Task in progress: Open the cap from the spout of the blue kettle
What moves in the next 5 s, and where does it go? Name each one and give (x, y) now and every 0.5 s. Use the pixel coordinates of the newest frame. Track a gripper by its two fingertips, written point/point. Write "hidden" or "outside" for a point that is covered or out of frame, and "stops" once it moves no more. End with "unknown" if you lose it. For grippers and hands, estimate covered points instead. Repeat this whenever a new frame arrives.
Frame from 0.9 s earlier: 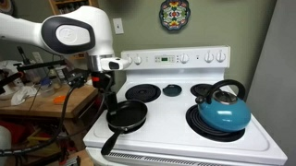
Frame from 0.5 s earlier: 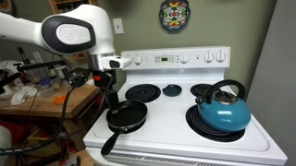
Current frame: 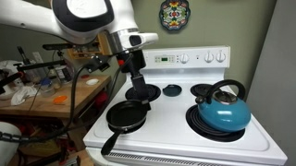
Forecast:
gripper: (147, 110)/(142, 100) (172, 108)/(168, 98) (173, 107)/(168, 97) (188, 99)/(181, 91) (204, 101)/(194, 93) (207, 100)/(197, 92) (201, 103)/(192, 96) (204, 104)/(196, 98) (204, 103)/(197, 98) (202, 104)/(198, 100) (202, 103)/(198, 100)

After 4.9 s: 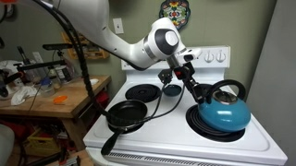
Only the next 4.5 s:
blue kettle: (225, 109) (226, 109) (229, 111) (232, 113) (232, 113) (232, 113) (232, 111) (230, 109) (227, 107) (227, 107)
gripper: (202, 103)/(198, 100) (202, 101)/(198, 98) (206, 97)/(201, 95) (209, 97)/(204, 94) (209, 96)/(205, 94) (209, 96)/(204, 94) (207, 99)/(203, 96) (206, 100)/(202, 97) (206, 101)/(200, 98) (204, 88)/(193, 85)

